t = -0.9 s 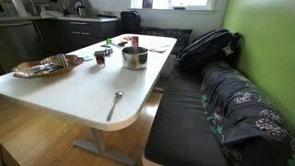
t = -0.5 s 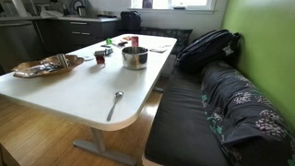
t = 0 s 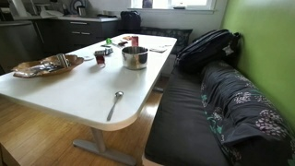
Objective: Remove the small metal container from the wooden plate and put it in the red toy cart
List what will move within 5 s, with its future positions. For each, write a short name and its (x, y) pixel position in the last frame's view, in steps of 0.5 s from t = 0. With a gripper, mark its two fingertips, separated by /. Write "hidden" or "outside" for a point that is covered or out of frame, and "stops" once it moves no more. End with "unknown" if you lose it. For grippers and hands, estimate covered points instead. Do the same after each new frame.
small metal container: (63, 61) (63, 61) (63, 61) (63, 61) (63, 61) (63, 61) (64, 58) (66, 55) (68, 51) stops
gripper: (11, 21)/(6, 22) (34, 30)/(29, 28) (57, 38)/(51, 36) (57, 43)/(50, 39) (64, 50)/(57, 47) (63, 55)/(56, 51) (65, 57)/(59, 54) (64, 58)/(61, 57) (69, 53)/(66, 51) (70, 46)/(68, 45) (70, 47)/(68, 45)

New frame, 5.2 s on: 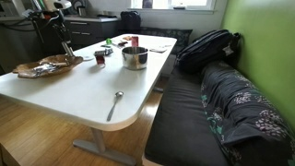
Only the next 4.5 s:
small metal container: (67, 49) (91, 29) (95, 29) (93, 38) (95, 43) (97, 47) (100, 51) (100, 52) stops
gripper: (71, 46)/(68, 45) (92, 25)/(90, 23) (98, 25)/(97, 24) (95, 36)/(94, 35) (95, 40)/(94, 39) (100, 49)/(99, 47) (102, 49)/(101, 47) (101, 51)/(100, 49) stops

